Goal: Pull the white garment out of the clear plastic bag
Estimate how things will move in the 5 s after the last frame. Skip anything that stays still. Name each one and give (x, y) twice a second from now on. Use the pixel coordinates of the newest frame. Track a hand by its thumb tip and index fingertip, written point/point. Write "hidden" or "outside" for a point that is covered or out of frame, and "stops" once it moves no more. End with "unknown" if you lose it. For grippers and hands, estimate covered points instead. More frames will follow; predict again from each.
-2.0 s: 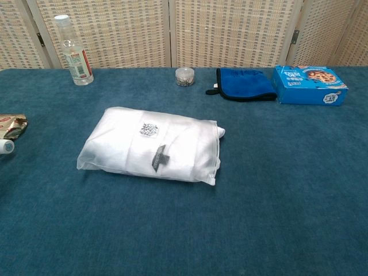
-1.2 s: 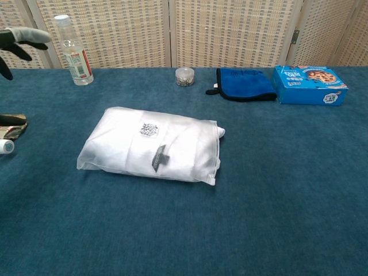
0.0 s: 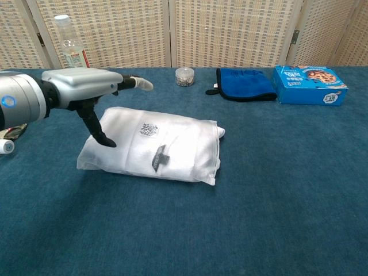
clear plastic bag: (151, 146) (151, 146) (151, 147) (153, 147) (154, 141) (148, 124) (147, 117) (158, 109) (161, 102) (166, 98) (168, 97)
white garment: (152, 145) (152, 145) (152, 146) (155, 146) (156, 139) (151, 122) (151, 116) (162, 107) (166, 100) (171, 95) (173, 94)
left robot hand: (115, 145)/(152, 88) (116, 156)/(155, 105) (120, 159)/(157, 113) (125, 162)/(162, 114) (131, 152)/(152, 117) (132, 134)/(144, 103) (128, 130)/(143, 98) (135, 121)/(153, 86) (140, 115)/(158, 76) (143, 112)/(162, 71) (144, 111)/(163, 70)
right robot hand: outside outside outside outside outside outside outside (328, 90)/(304, 36) (283, 85)/(259, 33) (265, 84)/(244, 40) (257, 81)/(237, 39)

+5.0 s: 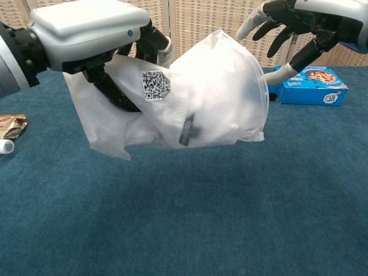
clear plastic bag: (168, 97) (169, 94) (169, 91) (169, 89) (167, 89) (165, 93) (165, 107) (177, 130) (191, 144) (191, 143) (188, 140)
white garment: (173, 94) (174, 91) (174, 89) (173, 87) (172, 87) (170, 91) (170, 105) (181, 128) (194, 142) (193, 141) (191, 138)
left robot hand: (144, 111)/(163, 70) (145, 108)/(164, 65) (146, 106)/(164, 62) (145, 104)/(164, 60) (144, 104)/(163, 59) (143, 108)/(161, 63) (141, 121)/(158, 76) (134, 142)/(162, 96) (117, 157)/(162, 107) (105, 159)/(148, 111) (102, 157)/(139, 116)
right robot hand: (257, 81)/(237, 39) (257, 82)/(231, 39) (255, 81)/(229, 41) (252, 79)/(231, 42) (249, 76)/(232, 43) (246, 72)/(235, 47) (244, 73)/(234, 59) (244, 85)/(233, 75) (244, 95)/(236, 87) (241, 93)/(234, 87) (232, 85)/(225, 80)

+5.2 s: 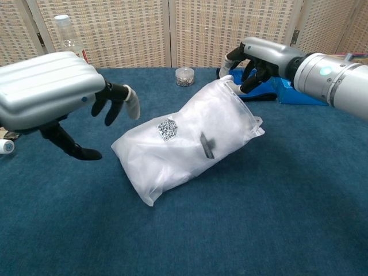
left robot hand: (101, 156)/(135, 118) (121, 176)/(158, 142) (137, 183)/(167, 160) (139, 192)/(165, 173) (138, 198)/(164, 178) (139, 201)/(164, 180) (141, 203)/(161, 184) (142, 203)/(158, 186) (146, 198)/(154, 191) (146, 196)/(150, 192) (142, 193)/(143, 191)
right robot hand: (228, 82)/(222, 78) (231, 82)/(225, 77) (233, 82)/(227, 76) (233, 81)/(227, 76) (233, 82)/(227, 77) (233, 83)/(227, 78) (234, 85)/(227, 80) (234, 86)/(228, 81) (233, 86)/(227, 81) (234, 86)/(228, 81) (237, 85)/(231, 80)

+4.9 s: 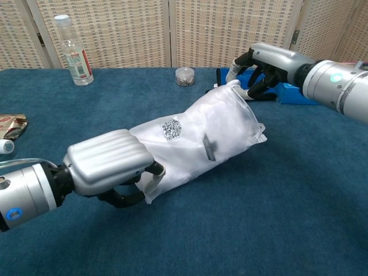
clear plastic bag: (187, 140) (187, 138) (170, 136) (147, 136) (122, 133) (105, 128) stops
white garment: (191, 138) (195, 135) (208, 126) (230, 122) (260, 118) (281, 117) (280, 125) (277, 133) stops
left robot hand: (145, 195)/(147, 193) (127, 186)/(127, 184) (104, 176)/(104, 173) (78, 162)/(78, 158) (53, 147)/(53, 144) (36, 139)/(39, 135) (28, 146)/(46, 121) (19, 143)/(50, 90) (15, 114)/(33, 58) (0, 107)/(16, 57) outside
right robot hand: (235, 86)/(228, 81) (247, 80)/(241, 74) (270, 70)/(265, 64) (301, 61)/(295, 54) (334, 47)/(326, 40) (353, 41)/(343, 33) (352, 54)/(343, 36) (353, 59)/(349, 29) (358, 44)/(354, 16) (362, 49)/(359, 21) outside

